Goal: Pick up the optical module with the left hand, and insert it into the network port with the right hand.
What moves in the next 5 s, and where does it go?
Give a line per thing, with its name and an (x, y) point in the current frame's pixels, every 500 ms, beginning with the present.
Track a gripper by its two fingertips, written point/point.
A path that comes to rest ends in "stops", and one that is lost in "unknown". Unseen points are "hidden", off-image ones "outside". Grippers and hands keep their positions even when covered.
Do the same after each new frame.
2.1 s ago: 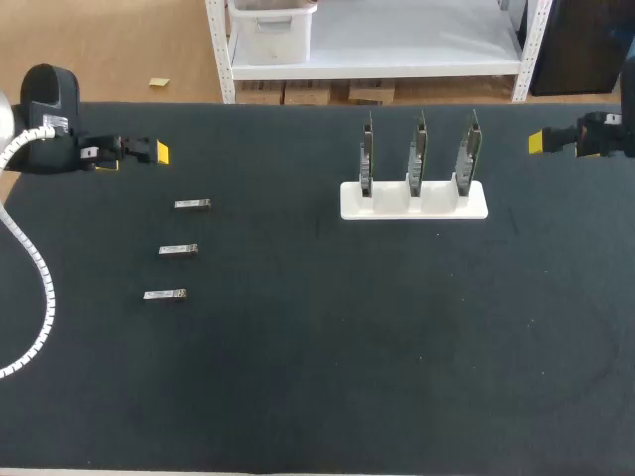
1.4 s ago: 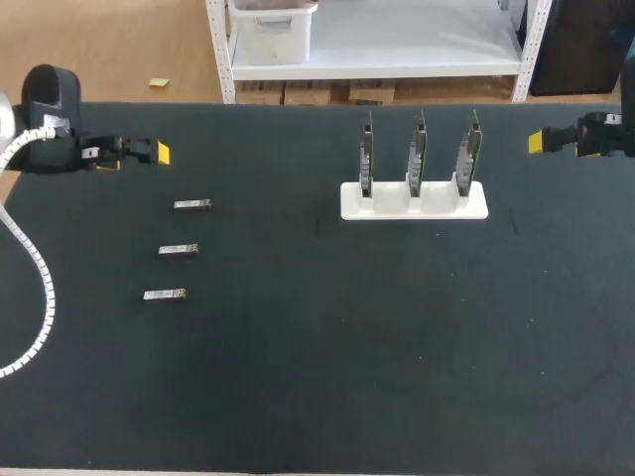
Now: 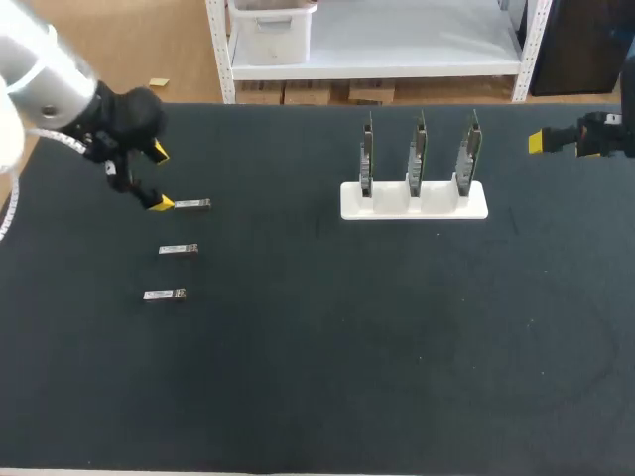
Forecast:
small silver optical module: (192, 204) (192, 204) (192, 204) (193, 203) (195, 200) (200, 182) (219, 100) (243, 36) (288, 47) (324, 52) (354, 60)
robot's left gripper: (161, 161)/(166, 204) (175, 177)/(172, 219) (177, 185)/(173, 225) (180, 194)/(176, 232) (181, 203)/(179, 221) (185, 196)/(185, 202) (201, 95)/(203, 99) (228, 45)/(231, 48) (281, 59)/(281, 63) (321, 63)/(320, 67) (351, 71)/(350, 75)

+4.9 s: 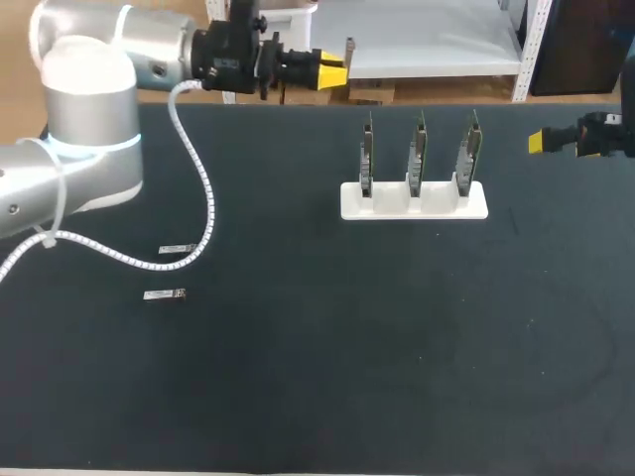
small silver optical module: (347, 59) (369, 67) (375, 77) (374, 86) (374, 91) stops
robot's left gripper: (344, 70)/(344, 75) (367, 78)/(367, 83) (372, 88)/(372, 93) (372, 97)/(372, 102) (371, 102)/(372, 107) stops
robot's right gripper: (534, 149)/(578, 153) (534, 149)/(578, 153) (534, 149)/(578, 153) (534, 149)/(578, 153) (534, 149)/(578, 153) (534, 149)/(578, 153) (533, 128)/(576, 122) (494, 83)/(529, 60) (441, 94)/(457, 58) (425, 94)/(426, 62) (413, 94)/(405, 69)

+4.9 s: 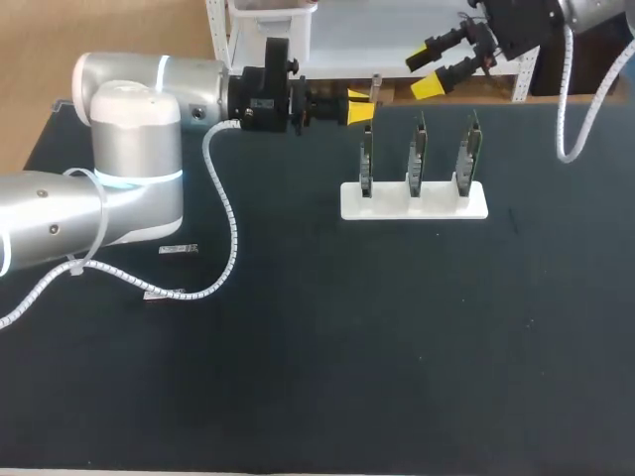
robot's left gripper: (371, 106)/(372, 110) (371, 106)/(372, 110) (371, 106)/(372, 110) (371, 106)/(372, 110) (371, 106)/(372, 110) (371, 106)/(372, 110) (371, 106)/(372, 110) (372, 106)/(372, 111) (369, 97)/(371, 123) (351, 98)/(354, 133) (353, 116)/(353, 153)
robot's right gripper: (415, 93)/(408, 68) (402, 97)/(392, 71) (391, 99)/(383, 72) (382, 100)/(374, 73) (378, 101)/(370, 75) (376, 101)/(368, 74) (373, 92)/(370, 82) (373, 89)/(372, 85) (377, 91)/(375, 86) (379, 93)/(378, 89) (383, 93)/(382, 88)

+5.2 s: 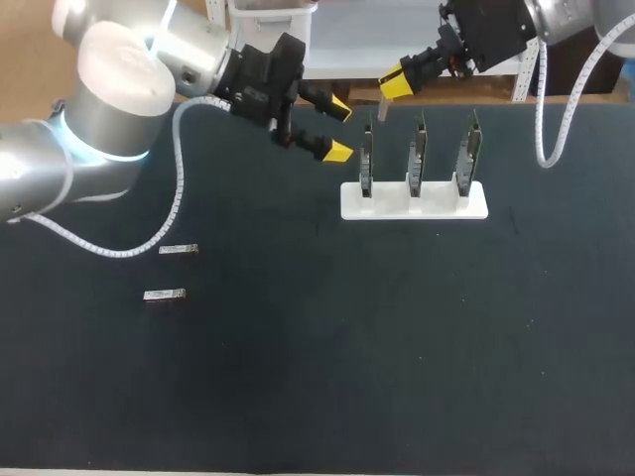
small silver optical module: (385, 102) (385, 102) (386, 102) (387, 101) (388, 101) (386, 103) (384, 104) (379, 105) (375, 106) (371, 107) (369, 108)
robot's left gripper: (347, 118)/(348, 154) (344, 129)/(344, 165) (345, 130)/(344, 165) (346, 130)/(345, 164) (349, 135)/(347, 168) stops
robot's right gripper: (384, 92)/(383, 88) (384, 93)/(383, 89) (385, 95)/(384, 91) (386, 93)/(385, 89) (388, 92)/(387, 88) (388, 92)/(387, 88) (386, 93)/(385, 89) (375, 97)/(375, 92) (371, 96)/(370, 91) (369, 100)/(368, 95) (367, 101)/(366, 96)

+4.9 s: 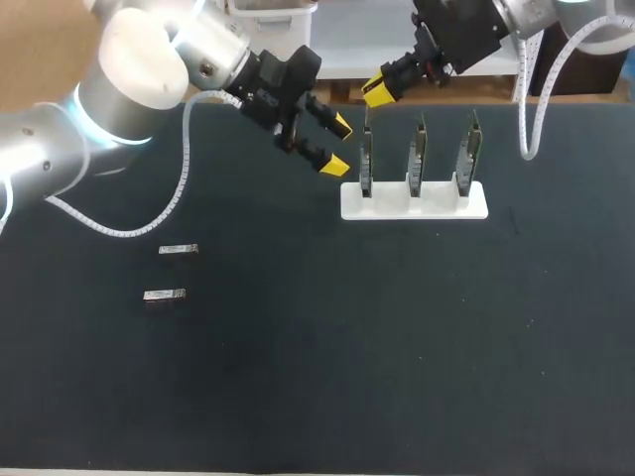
small silver optical module: (369, 109) (368, 105) (368, 111) (369, 111) (369, 113) (368, 118) (368, 124) (368, 130) (367, 136) stops
robot's right gripper: (368, 101)/(367, 96) (366, 97)/(365, 92) (366, 104)/(365, 98) (365, 103)/(364, 97) (366, 105)/(365, 99) (366, 109)/(365, 103) (365, 114)/(364, 109) (367, 114)/(364, 89) (371, 108)/(369, 100) (367, 110)/(367, 110) (365, 112)/(365, 112)

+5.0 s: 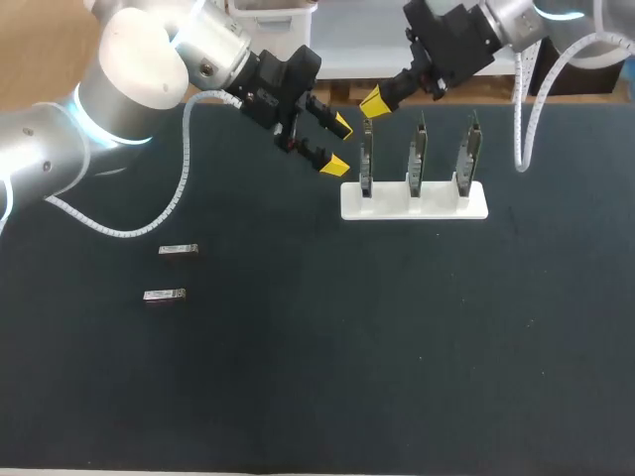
robot's left gripper: (348, 136)/(344, 170) (348, 136)/(344, 170) (348, 136)/(344, 170) (348, 136)/(344, 170) (348, 136)/(344, 170) (348, 136)/(344, 170) (348, 136)/(344, 170) (348, 136)/(344, 170) (348, 136)/(344, 170) (342, 130)/(339, 166) (283, 138)/(277, 176)
robot's right gripper: (365, 112)/(365, 112) (365, 115)/(365, 115) (364, 117)/(364, 117) (364, 94)/(364, 94) (420, 88)/(420, 87) (445, 104)/(445, 104) (444, 110)/(444, 109) (441, 110)/(441, 110) (444, 123)/(437, 103) (446, 129)/(435, 98) (446, 129)/(435, 98)

